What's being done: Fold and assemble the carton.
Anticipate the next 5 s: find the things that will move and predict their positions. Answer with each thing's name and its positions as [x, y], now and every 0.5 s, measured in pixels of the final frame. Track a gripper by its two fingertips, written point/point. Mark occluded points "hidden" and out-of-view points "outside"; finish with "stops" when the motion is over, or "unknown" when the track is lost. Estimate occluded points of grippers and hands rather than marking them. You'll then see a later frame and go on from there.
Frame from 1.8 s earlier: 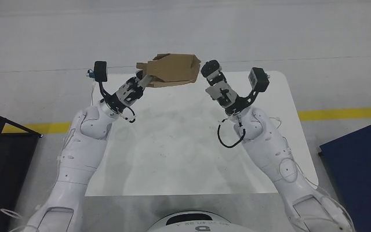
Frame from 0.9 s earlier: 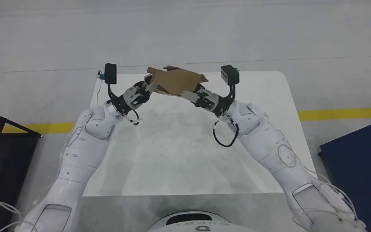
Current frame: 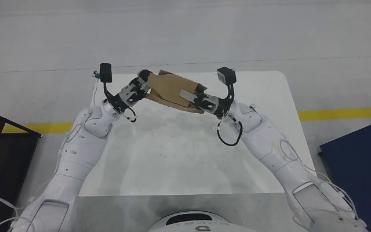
brown cardboard carton: [176, 92] [175, 86] [167, 86] [159, 89] [158, 90] [166, 98] [175, 105] [178, 104] [179, 105] [178, 107] [178, 109]
robot's left gripper: [152, 73]/[156, 82] [136, 74]/[146, 96] [156, 78]/[164, 107] [153, 76]/[163, 104] [147, 76]/[157, 105] [115, 76]/[125, 103] [126, 64]/[139, 92] [140, 57]/[163, 90] [145, 59]/[169, 91] [149, 61]/[172, 94] [152, 63]/[173, 99]
robot's right gripper: [179, 91]/[179, 91] [182, 86]/[182, 86] [174, 85]/[174, 85] [163, 96]/[163, 96] [168, 92]/[168, 92] [178, 95]/[178, 96] [186, 94]/[185, 95] [189, 93]/[189, 93] [184, 98]/[183, 99] stops

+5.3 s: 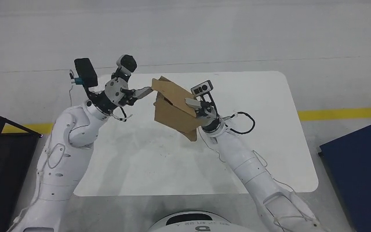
brown cardboard carton: [179, 108] [173, 111] [168, 113] [168, 113] [171, 112] [174, 110] [177, 108] [178, 111] [181, 113] [185, 113] [185, 110]
robot's left gripper: [132, 57]/[153, 91] [125, 59]/[147, 86] [142, 69]/[158, 105] [135, 69]/[150, 102] [131, 66]/[142, 107] [155, 70]/[167, 107] [149, 63]/[163, 102] [128, 33]/[149, 73] [151, 30]/[170, 75] [153, 48]/[168, 93] [160, 44]/[176, 91]
robot's right gripper: [185, 99]/[184, 100] [180, 103]/[179, 103] [174, 103]/[173, 103] [174, 103]/[174, 103] [176, 100]/[176, 100] [179, 100]/[179, 101] [186, 96]/[185, 96] [182, 102]/[182, 102] [184, 102]/[184, 102] [192, 99]/[191, 99] [193, 100]/[192, 100]

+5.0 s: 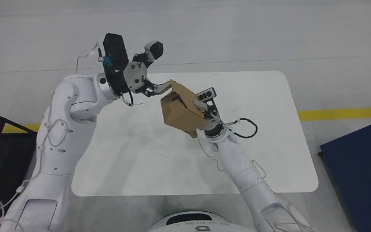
brown cardboard carton: [185, 110] [192, 117] [195, 117] [192, 118] [189, 119] [190, 119] [191, 119] [193, 117] [198, 118] [195, 119] [195, 119]
robot's left gripper: [160, 44]/[176, 91] [152, 33]/[166, 88] [171, 48]/[178, 104] [175, 54]/[180, 108] [182, 58]/[184, 111] [164, 40]/[173, 96] [154, 57]/[162, 84] [173, 85]/[165, 93] [173, 105]/[149, 93] [177, 110]/[150, 95] [184, 113]/[167, 102]
robot's right gripper: [193, 100]/[192, 100] [201, 107]/[200, 107] [204, 107]/[203, 107] [199, 108]/[199, 108] [196, 109]/[196, 109] [199, 107]/[199, 107] [196, 111]/[196, 111] [200, 111]/[199, 111] [202, 115]/[202, 115] [199, 117]/[199, 117] [198, 117]/[198, 117]

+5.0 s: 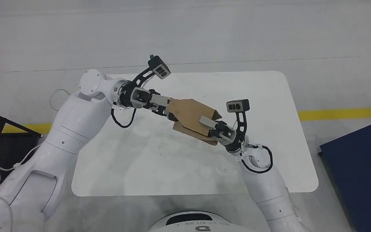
robot's left gripper: [184, 113]/[167, 102] [184, 117]/[177, 111] [179, 117]/[177, 113] [174, 117]/[175, 113] [173, 118]/[175, 115] [176, 120]/[181, 118] [177, 120]/[182, 117] [179, 121]/[185, 118] [179, 121]/[185, 119] [169, 113]/[171, 108] [162, 97]/[157, 91]

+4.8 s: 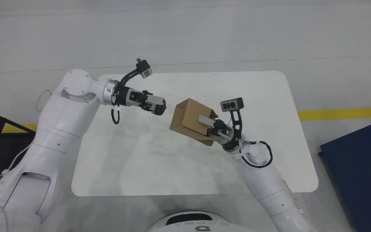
brown cardboard carton: [193, 121] [194, 119] [199, 127] [193, 132] [191, 133] [191, 133] [190, 133] [189, 133] [187, 131] stops
robot's left gripper: [165, 108]/[163, 102] [162, 96]/[157, 90] [152, 83]/[149, 76] [155, 97]/[162, 92] [162, 107]/[176, 107] [156, 123]/[176, 128] [162, 132]/[185, 136] [171, 133]/[187, 137] [178, 132]/[186, 134] [169, 126]/[180, 128] [168, 125]/[178, 127]
robot's right gripper: [197, 116]/[196, 116] [179, 112]/[179, 112] [193, 129]/[194, 129] [172, 136]/[200, 125] [188, 132]/[213, 129] [210, 128]/[220, 129] [205, 133]/[215, 134] [196, 134]/[205, 135] [194, 131]/[204, 133] [193, 131]/[203, 133] [193, 132]/[197, 133]

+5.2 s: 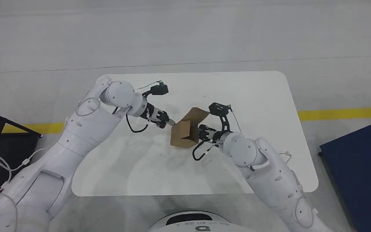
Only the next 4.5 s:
brown cardboard carton: [187, 129] [192, 124] [197, 119] stops
robot's left gripper: [166, 123]/[177, 125] [169, 121]/[181, 124] [171, 111]/[184, 116] [181, 110]/[197, 120] [176, 106]/[191, 113] [186, 113]/[193, 118] [191, 112]/[191, 112] [175, 105]/[194, 113] [167, 92]/[192, 94] [176, 91]/[202, 95]
robot's right gripper: [197, 130]/[197, 130] [201, 115]/[210, 117] [204, 114]/[215, 119] [210, 115]/[220, 121] [210, 117]/[220, 122] [211, 120]/[221, 125] [210, 120]/[219, 124] [211, 115]/[219, 118] [188, 136]/[210, 132] [186, 136]/[212, 130]

